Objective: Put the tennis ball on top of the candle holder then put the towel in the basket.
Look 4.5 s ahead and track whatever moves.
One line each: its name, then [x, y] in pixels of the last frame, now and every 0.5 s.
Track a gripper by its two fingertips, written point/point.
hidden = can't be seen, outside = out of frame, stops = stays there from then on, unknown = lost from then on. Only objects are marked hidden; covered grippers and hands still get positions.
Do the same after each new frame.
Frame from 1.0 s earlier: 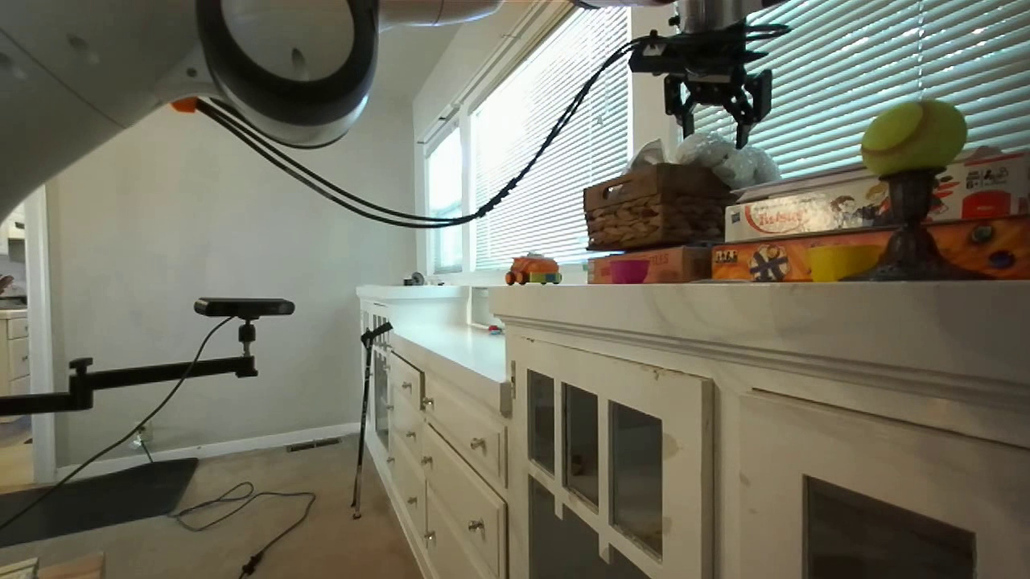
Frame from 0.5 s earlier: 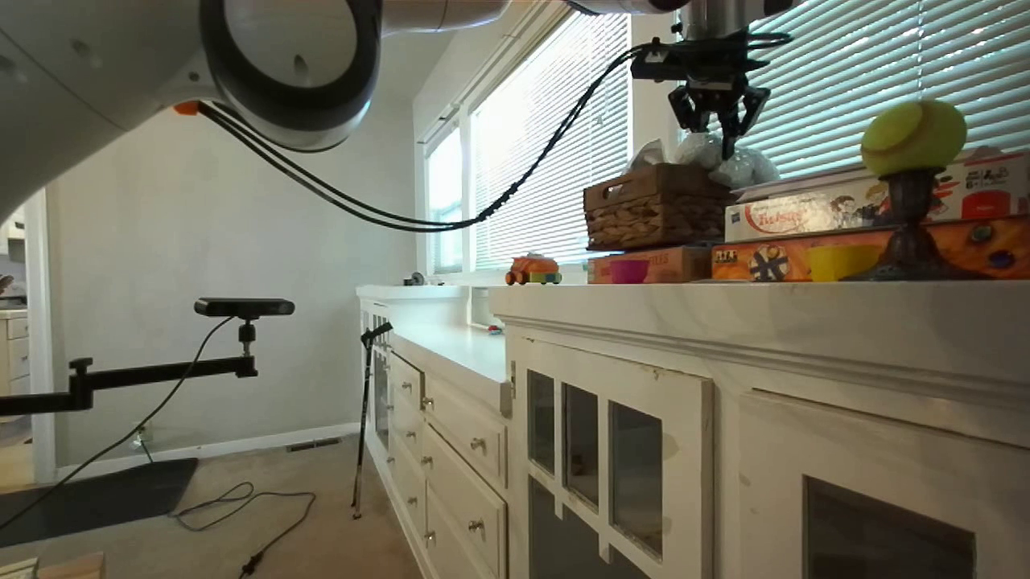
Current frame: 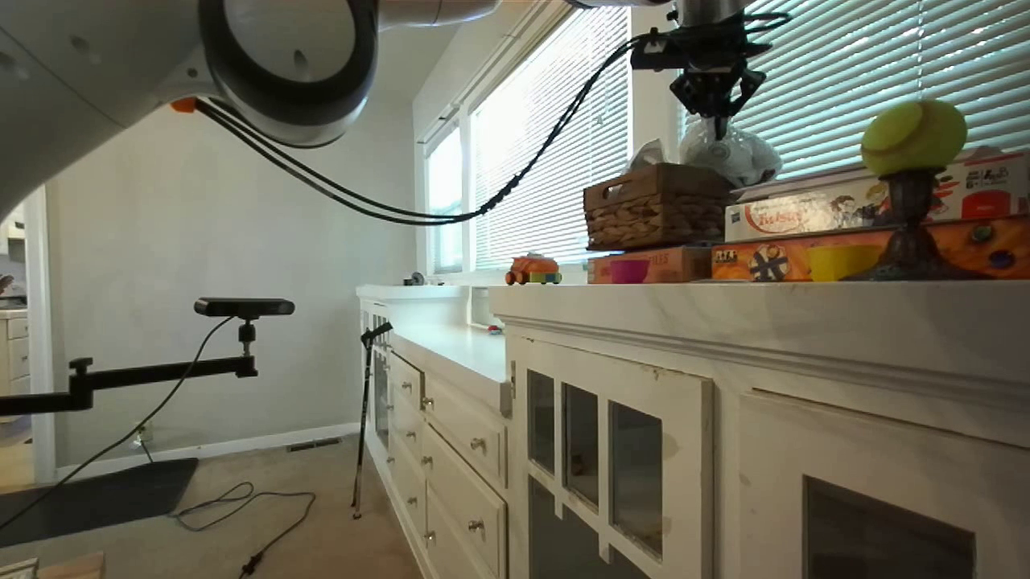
white and red cloth: [729, 161] [708, 134] [674, 137] [673, 152] [673, 159] stops
gripper: [721, 138]/[717, 138] [689, 105]/[685, 105] [652, 110]/[648, 110] [654, 129]/[651, 129] [667, 141]/[647, 142] [680, 125]/[633, 127] [708, 57]/[650, 78] [724, 5]/[660, 42] [727, 9]/[659, 47] [721, 14]/[653, 51]

